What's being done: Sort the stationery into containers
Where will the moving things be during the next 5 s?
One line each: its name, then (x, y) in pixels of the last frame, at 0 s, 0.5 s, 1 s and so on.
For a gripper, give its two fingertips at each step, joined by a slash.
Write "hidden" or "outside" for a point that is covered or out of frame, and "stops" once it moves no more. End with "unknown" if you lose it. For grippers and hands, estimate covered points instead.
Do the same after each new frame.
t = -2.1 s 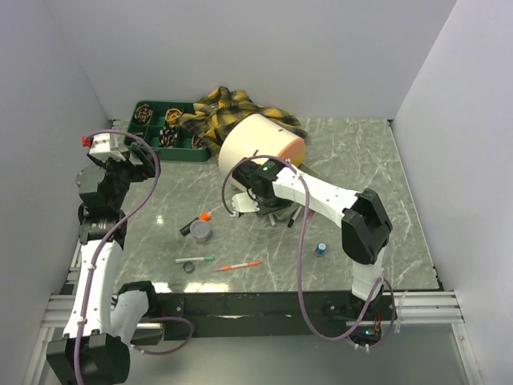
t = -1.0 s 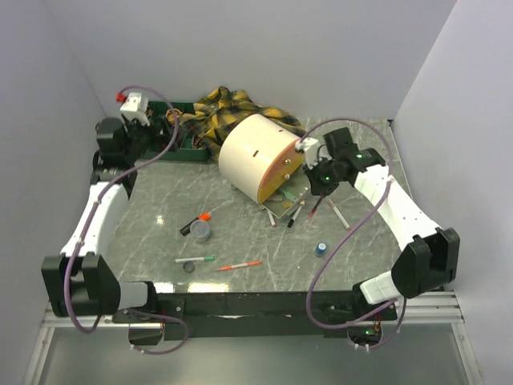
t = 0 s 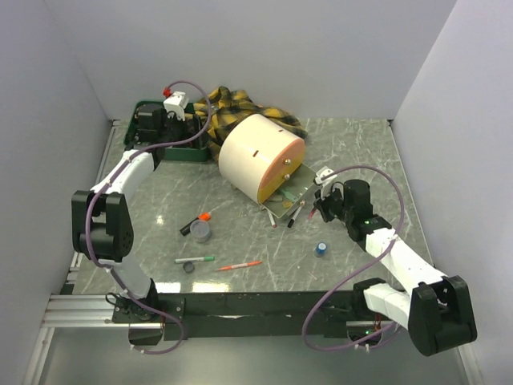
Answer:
grey-green drawer: (289, 192) (288, 191) (282, 189) (277, 186) (275, 185) stops
robot's left gripper: (190, 131)/(211, 137) (190, 131)/(211, 136) (191, 131)/(212, 137) (191, 131)/(212, 137) (192, 131)/(212, 138) (192, 132)/(212, 138) (196, 133)/(216, 141) (209, 140)/(225, 150) (207, 144)/(224, 154) (203, 142)/(221, 152) (202, 143)/(220, 153)
robot's right gripper: (314, 203)/(314, 203) (309, 199)/(309, 199) (298, 191)/(298, 191) (291, 188)/(291, 188) (289, 186)/(289, 186) (288, 184)/(288, 184) (288, 184)/(288, 184) (287, 185)/(287, 185) (286, 182)/(286, 182) (308, 180)/(308, 180) (297, 176)/(297, 176)

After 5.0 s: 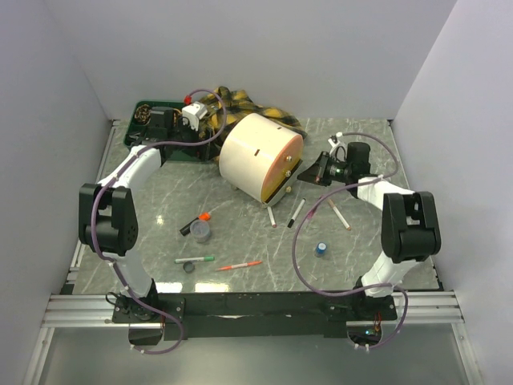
robot's right gripper: (297, 177)/(297, 177) (288, 177)/(288, 177) (287, 181)/(289, 181) (294, 182)/(300, 179) (286, 180)/(291, 175) (285, 176)/(288, 173) (289, 181)/(291, 179) (296, 196)/(298, 194) (291, 191)/(296, 185) (285, 185)/(290, 179) (286, 182)/(290, 178)

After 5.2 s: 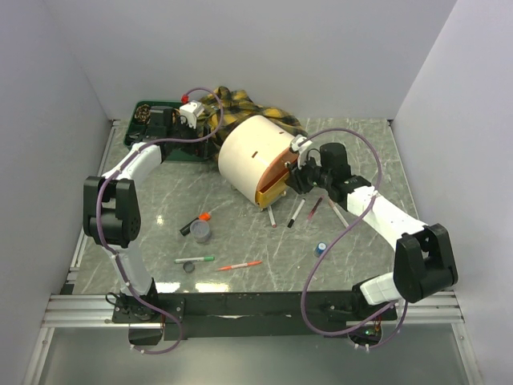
yellow drawer: (281, 180) (281, 180) (283, 183) (287, 186) stops
robot's left gripper: (200, 142)/(218, 150) (200, 142)/(218, 150) (200, 142)/(218, 150) (200, 142)/(218, 150) (199, 141)/(217, 149) (197, 142)/(216, 150) (186, 134)/(207, 143) (148, 145)/(175, 152) (128, 170)/(157, 172) (122, 175)/(151, 174) (122, 177)/(150, 176)
robot's right gripper: (285, 182)/(290, 177) (286, 183)/(290, 180) (291, 188)/(294, 184) (299, 196)/(302, 193) (301, 199)/(305, 195) (302, 199)/(305, 195) (311, 216)/(319, 206) (322, 239)/(326, 225) (332, 252)/(331, 234) (326, 254)/(324, 240) (324, 255)/(321, 242)

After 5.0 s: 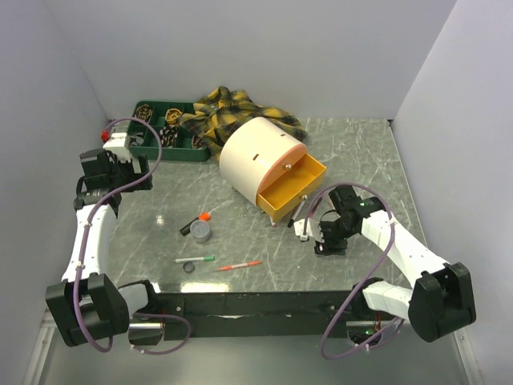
robot's left gripper: (122, 177)/(150, 176) (122, 177)/(150, 176) (124, 178)/(151, 176) (122, 175)/(150, 173) (106, 184)/(135, 180) (95, 188)/(119, 177) (101, 180)/(119, 167) (97, 173)/(115, 160) (98, 173)/(115, 160) (101, 176)/(117, 163) (102, 176)/(118, 164)
robot's right gripper: (324, 255)/(321, 241) (322, 254)/(319, 242) (322, 254)/(319, 245) (311, 238)/(309, 230) (233, 234)/(230, 226) (203, 255)/(199, 248) (188, 274)/(184, 266) (183, 272)/(179, 265) (190, 267)/(187, 260) stops

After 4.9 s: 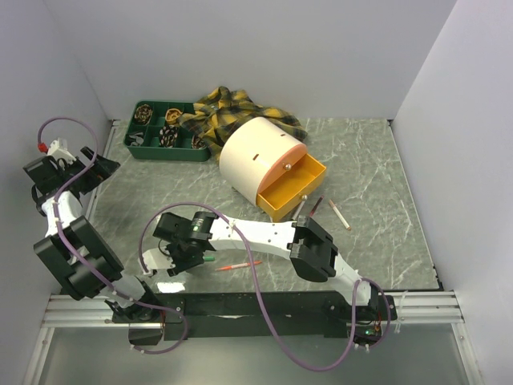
robot's left gripper: (101, 176)/(118, 164) (102, 176)/(118, 163) (102, 176)/(119, 164) (102, 176)/(119, 164) (103, 177)/(119, 164) (102, 177)/(119, 165) (102, 177)/(119, 164) (102, 175)/(118, 162) (102, 175)/(118, 162) (109, 165)/(127, 156) (131, 153)/(153, 153)
robot's right gripper: (190, 265)/(187, 258) (191, 263)/(188, 256) (190, 263)/(187, 256) (185, 260)/(182, 253) (186, 264)/(182, 257) (184, 267)/(180, 260) (195, 267)/(192, 260) (195, 264)/(192, 258) (196, 266)/(192, 259) (211, 234)/(208, 225) (290, 170)/(293, 162)

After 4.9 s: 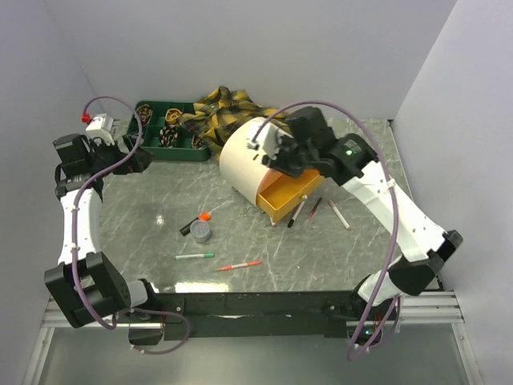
small dark round cap: hidden (302, 170) (305, 175) (305, 180) hidden hidden hidden hidden (301, 180) stops
robot's left gripper: (131, 156)/(153, 155) (127, 143)/(150, 142) (131, 145)/(154, 144) (133, 146)/(155, 144) (143, 162)/(165, 170) (180, 214)/(194, 234) (186, 214)/(200, 233) (189, 217)/(202, 237) (191, 218)/(206, 236) (194, 227)/(202, 237) (202, 182)/(209, 196)
robot's right gripper: (276, 167)/(279, 159) (301, 173)/(305, 166) (307, 169)/(310, 163) (305, 176)/(312, 163) (301, 175)/(310, 151) (284, 188)/(297, 161) (304, 178)/(324, 154) (309, 178)/(330, 155) (310, 178)/(331, 156) stops

